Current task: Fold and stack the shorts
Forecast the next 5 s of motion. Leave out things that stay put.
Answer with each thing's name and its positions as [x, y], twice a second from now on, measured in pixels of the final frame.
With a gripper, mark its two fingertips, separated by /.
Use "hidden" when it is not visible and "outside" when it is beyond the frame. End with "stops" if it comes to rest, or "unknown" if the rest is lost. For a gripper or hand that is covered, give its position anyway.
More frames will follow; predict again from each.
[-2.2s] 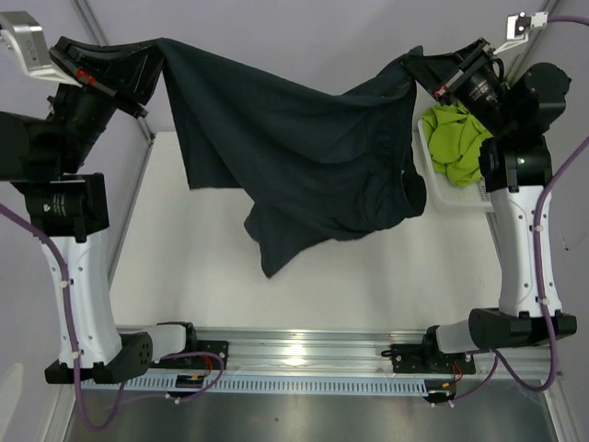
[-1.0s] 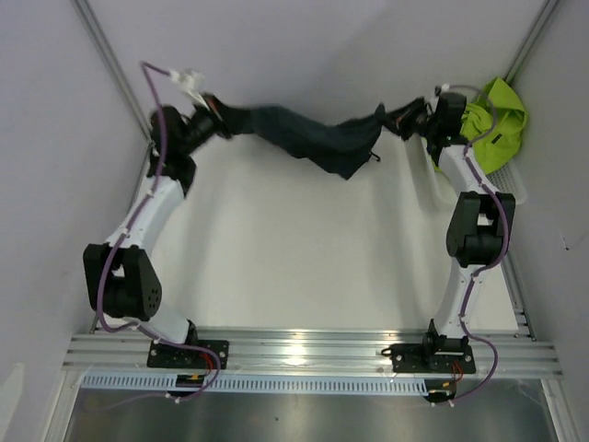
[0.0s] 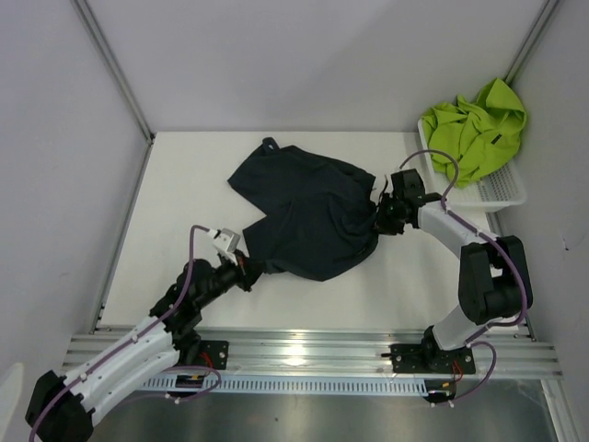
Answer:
dark shorts: [307, 213] [309, 214] [310, 211] [299, 211] [299, 212] [297, 212] [296, 212] [296, 212] [296, 212] [295, 212] [291, 215]
robot's left gripper: [268, 262]/[268, 262] [258, 266]/[258, 266] [243, 259]/[243, 259] [210, 252]/[210, 252] [202, 253]/[214, 250] [214, 241]/[241, 236] [298, 241]/[323, 254] [334, 240]/[356, 257] [341, 245]/[363, 262] [342, 253]/[362, 268] [343, 270]/[353, 279]
robot's right gripper: [372, 230]/[376, 231] [383, 230]/[398, 236] [380, 224]/[394, 232] [372, 237]/[373, 237] [366, 246]/[367, 246] [371, 250]/[373, 250] [364, 208]/[373, 213] [363, 182]/[373, 187] [366, 194]/[376, 199] [363, 190]/[371, 196] [360, 193]/[362, 194]

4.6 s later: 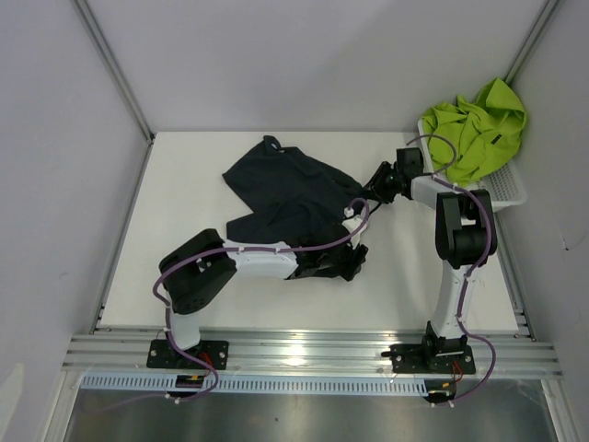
dark shorts: [294, 212] [289, 216] [286, 222] [287, 222] [288, 223] [288, 223] [291, 227] [312, 250] [305, 265] [288, 292] [286, 298]
robot's left gripper: [343, 256]/[360, 269] [343, 272]/[353, 281] [325, 281]/[337, 295] [331, 277]/[344, 299] [346, 269]/[355, 289] [358, 276]/[358, 276] [345, 248]/[345, 248] [280, 215]/[280, 215] [269, 208]/[269, 208] [303, 257]/[303, 257] [295, 258]/[295, 258]
robot's right gripper: [361, 191]/[368, 196] [359, 191]/[359, 191] [364, 190]/[364, 190] [364, 193]/[364, 193] [364, 193]/[364, 193] [363, 194]/[363, 194] [371, 186]/[371, 186] [410, 143]/[410, 143] [377, 200]/[377, 200] [356, 245]/[359, 247] [350, 249]/[358, 252]

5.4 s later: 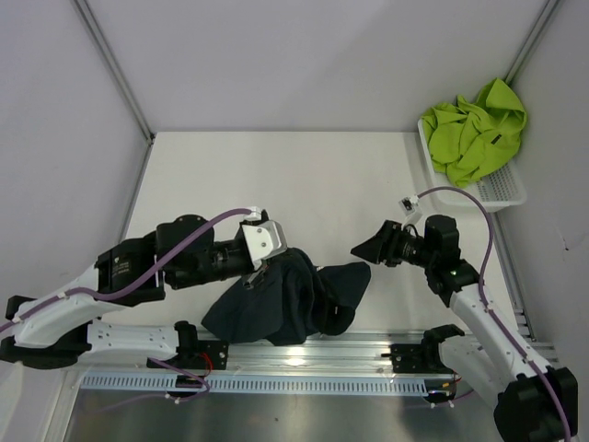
dark shorts: [286, 298] [283, 291] [282, 290] [281, 288] [293, 251] [303, 228] [308, 224] [306, 215] [303, 206] [299, 196] [299, 196]
robot's left gripper: [292, 252]/[292, 252] [290, 228]/[290, 228] [290, 227]/[290, 227] [280, 225]/[280, 225] [255, 205]/[255, 205] [239, 146]/[239, 146] [173, 179]/[173, 179] [236, 134]/[236, 134] [257, 143]/[257, 143] [224, 126]/[243, 114] [231, 184]/[255, 175]
robot's right gripper: [352, 250]/[361, 251] [349, 276]/[360, 274] [334, 299]/[346, 297] [343, 287]/[343, 287] [374, 216]/[374, 216] [391, 129]/[391, 129] [455, 156]/[455, 156] [393, 137]/[393, 137] [346, 137]/[346, 137] [342, 116]/[357, 126] [372, 172]/[385, 178]

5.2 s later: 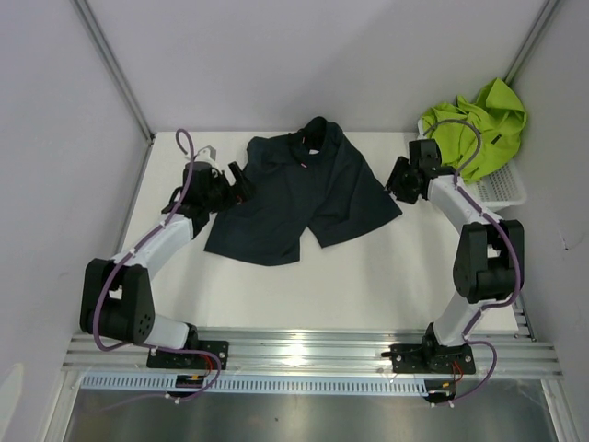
dark shorts: [299, 196] [299, 196] [300, 203] [301, 209] [301, 215] [299, 217] [298, 220] [299, 223] [300, 227] stops
robot's left gripper: [232, 198]/[256, 188] [235, 199]/[260, 189] [232, 202]/[256, 191] [256, 177]/[282, 173] [326, 150]/[344, 168] [323, 169]/[336, 188] [325, 177]/[338, 195] [335, 183]/[335, 183] [331, 163]/[337, 168] [311, 136]/[335, 146] [229, 149]/[256, 144]
robot's right gripper: [384, 191]/[396, 197] [387, 211]/[401, 217] [397, 213]/[397, 213] [390, 260]/[390, 260] [386, 270]/[386, 270] [379, 270]/[379, 270] [372, 280]/[372, 280] [370, 293]/[370, 293] [370, 315]/[370, 315] [367, 312]/[368, 312] [340, 265]/[358, 266]

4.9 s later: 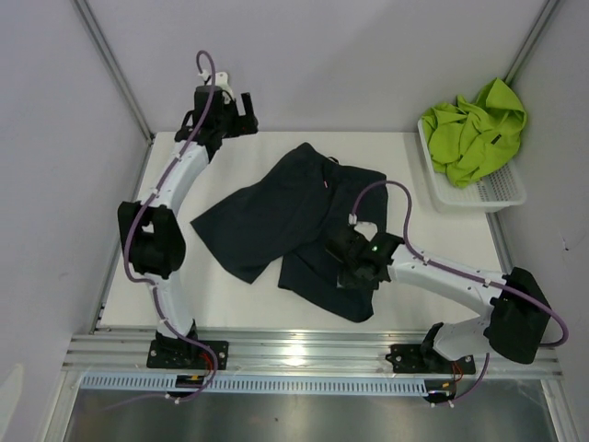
dark shorts: [301, 229] [301, 229] [301, 229] [310, 230] [301, 235] [285, 241] [271, 246] [278, 235] [297, 204] stops
robot's left gripper: [230, 127]/[258, 123] [226, 194]/[252, 187] [226, 211]/[250, 200] [246, 223]/[267, 209] [246, 184]/[266, 170] [241, 182]/[262, 170] [222, 189]/[244, 174] [223, 218]/[246, 204] [218, 230]/[243, 217] [231, 251]/[257, 243] [233, 264]/[258, 256]
robot's right gripper: [345, 284]/[362, 285] [338, 211]/[353, 213] [327, 176]/[339, 178] [352, 175]/[363, 179] [369, 211]/[380, 213] [348, 230]/[362, 230] [342, 196]/[353, 197] [341, 190]/[341, 190] [360, 145]/[376, 154] [381, 194]/[396, 201] [381, 218]/[396, 227]

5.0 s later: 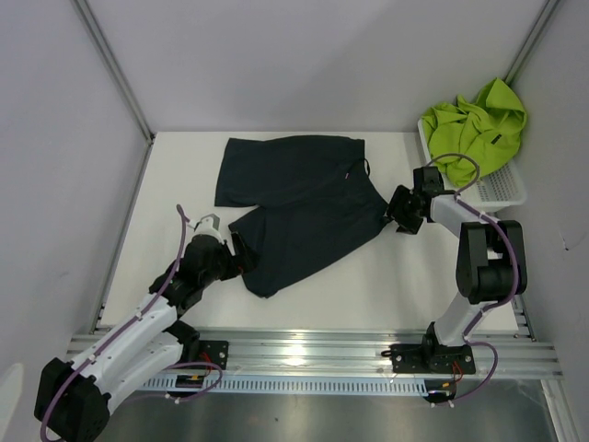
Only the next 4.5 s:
dark shorts: [297, 204] [297, 203] [296, 202] [295, 202] [294, 200] [295, 202] [295, 203] [296, 203] [300, 203] [312, 217]
robot's left gripper: [232, 264]/[258, 256] [232, 268]/[258, 260] [249, 287]/[272, 284] [266, 286]/[272, 286] [263, 272]/[263, 272] [244, 263]/[263, 264] [253, 284]/[270, 287] [263, 291]/[281, 298] [278, 293]/[281, 294] [298, 315]/[298, 315]
robot's right gripper: [382, 220]/[397, 229] [380, 214]/[386, 219] [384, 213]/[384, 213] [384, 212]/[384, 212] [384, 209]/[384, 209] [388, 205]/[388, 205] [388, 205]/[388, 205] [389, 205]/[389, 205] [392, 206]/[392, 206] [408, 213]/[408, 213]

